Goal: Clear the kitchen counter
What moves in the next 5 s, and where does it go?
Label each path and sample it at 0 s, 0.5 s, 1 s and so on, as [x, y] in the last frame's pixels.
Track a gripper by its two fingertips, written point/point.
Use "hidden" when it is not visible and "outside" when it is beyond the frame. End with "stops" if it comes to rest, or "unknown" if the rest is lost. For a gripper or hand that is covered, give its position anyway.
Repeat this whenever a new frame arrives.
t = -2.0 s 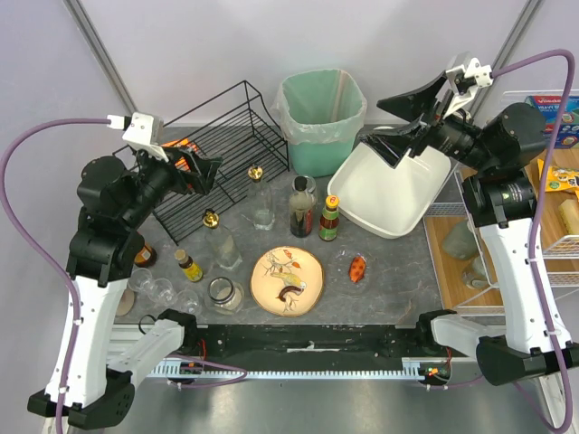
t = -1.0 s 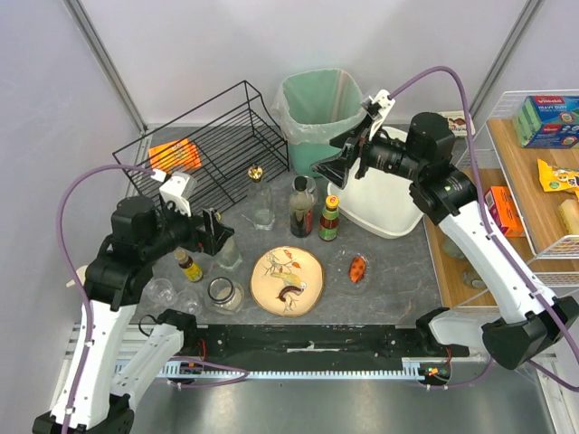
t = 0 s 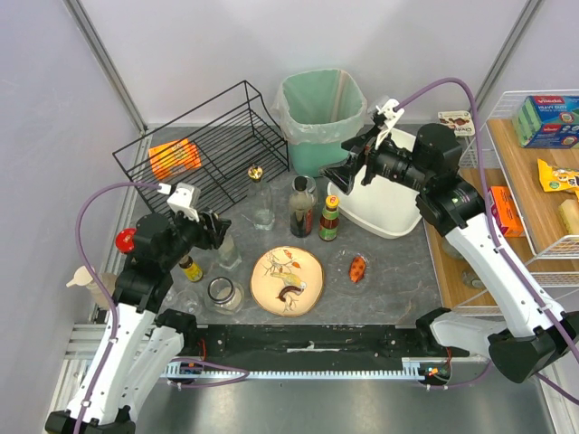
clear gold-spout bottle: [222, 242] [216, 228] [198, 181] [167, 132] [140, 115] [111, 127] [121, 127] [128, 140] stops
robot's left gripper: [212, 215]/[229, 220] [210, 211]/[221, 213] [180, 151]/[194, 152] [136, 83]/[150, 76] [98, 71]/[112, 61] [73, 93]/[84, 82] [89, 103]/[99, 92] [102, 124]/[111, 114] [109, 122]/[119, 112] [109, 126]/[123, 114] [99, 131]/[126, 108]
robot's right gripper: [320, 168]/[340, 144] [324, 168]/[346, 144] [326, 162]/[350, 137] [330, 152]/[356, 129] [327, 149]/[354, 128] [324, 150]/[350, 129] [325, 157]/[351, 137] [326, 159]/[352, 140] [329, 160]/[355, 141] stops

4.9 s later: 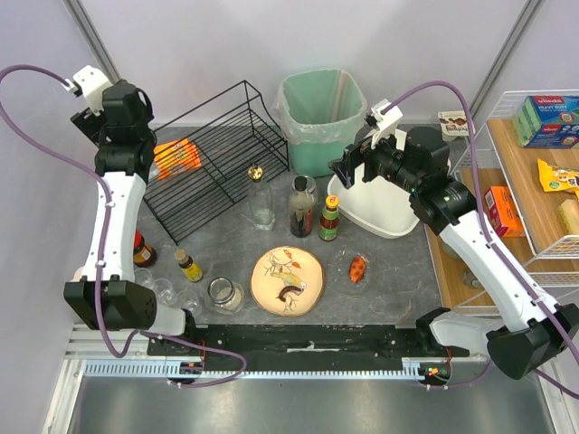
clear gold-spout bottle: [261, 200] [261, 200] [261, 200] [261, 200] [261, 200] [261, 200] [255, 187] [227, 153] [201, 120] [175, 102] [157, 103]
robot's left gripper: [100, 131]/[127, 110] [84, 119]/[117, 96] [224, 159]/[246, 169] [247, 181]/[270, 193] [251, 170]/[269, 177] [255, 173]/[264, 177] [250, 163]/[259, 167] [215, 118]/[227, 119] [185, 72]/[198, 69] [145, 57]/[157, 53] [122, 57]/[134, 52]

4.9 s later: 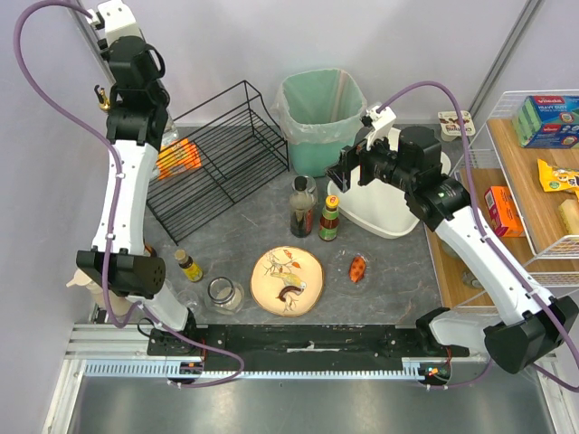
clear gold-spout bottle: [156, 103] [168, 107] [175, 115] [178, 119] stops
black-capped dark sauce bottle: [301, 208] [301, 208] [301, 208] [301, 208] [301, 208] [301, 208] [301, 208] [301, 208] [300, 207] [291, 192] [269, 147]
robot's left gripper: [123, 58]/[135, 53] [143, 66]/[154, 62] [158, 85]/[169, 82] [150, 83]/[179, 74] [162, 68]/[195, 64] [265, 134]/[285, 149] [291, 172]/[310, 185] [300, 180]/[318, 191] [303, 182]/[312, 187] [291, 177]/[300, 183] [264, 117]/[276, 119]
robot's right gripper: [325, 169]/[350, 152] [326, 168]/[352, 151] [326, 167]/[352, 151] [326, 168]/[352, 152] [327, 167]/[353, 153] [331, 164]/[359, 154] [338, 164]/[368, 157] [342, 164]/[373, 157] [344, 165]/[375, 158] stops

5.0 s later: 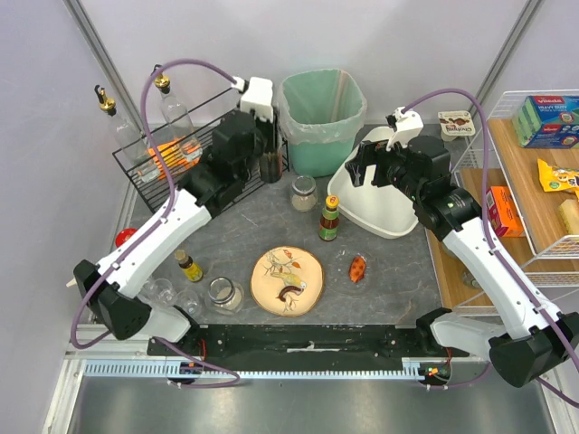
black-capped dark sauce bottle: [270, 148] [255, 108] [230, 78] [223, 69] [224, 75] [225, 82] [226, 87] [227, 93] stops
robot's left gripper: [264, 119]/[277, 121] [244, 68]/[257, 67] [212, 37]/[224, 35] [202, 30]/[214, 28] [206, 36]/[217, 34] [214, 53]/[225, 52] [213, 63]/[229, 60] [208, 50]/[240, 46] [258, 87]/[284, 100] [269, 166]/[293, 180] [198, 216]/[226, 208]

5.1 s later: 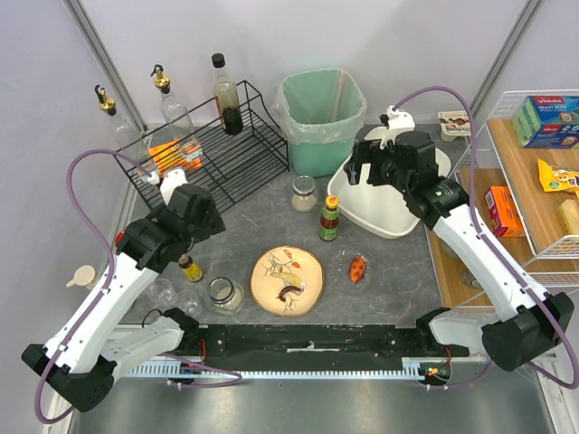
small yellow-label bottle: [189, 266] [189, 266] [189, 266] [191, 241] [194, 199] [174, 159] [155, 178] [157, 184] stops
robot's left gripper: [190, 230]/[216, 219] [170, 257]/[190, 242] [175, 258]/[183, 250] [175, 247]/[183, 242] [181, 188]/[191, 184] [157, 145]/[167, 141] [137, 165]/[147, 160] [141, 170]/[150, 165] [142, 170]/[151, 165] [144, 171]/[153, 166] [137, 173]/[159, 163]

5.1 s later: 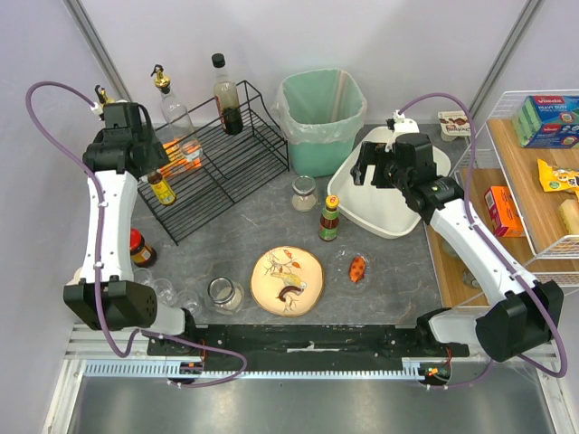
red-lidded sauce jar: [137, 248] [137, 248] [137, 248] [137, 248] [137, 248] [129, 241] [114, 228] [82, 191] [108, 143] [171, 119] [209, 124]
robot's left gripper: [135, 173]/[159, 162] [113, 172]/[140, 157] [82, 198]/[103, 175] [102, 243]/[116, 218] [122, 255]/[133, 231] [125, 257]/[135, 236] [96, 234]/[108, 212] [60, 199]/[78, 174] [73, 156]/[95, 134] [147, 107]/[168, 95] [185, 125]/[208, 118]
robot's right gripper: [353, 171]/[383, 171] [353, 171]/[383, 171] [349, 172]/[378, 173] [345, 175]/[373, 177] [345, 177]/[373, 178] [346, 177]/[375, 178] [347, 178]/[376, 179] [347, 175]/[375, 177] [348, 171]/[376, 172] [350, 170]/[379, 172] [353, 169]/[383, 171]

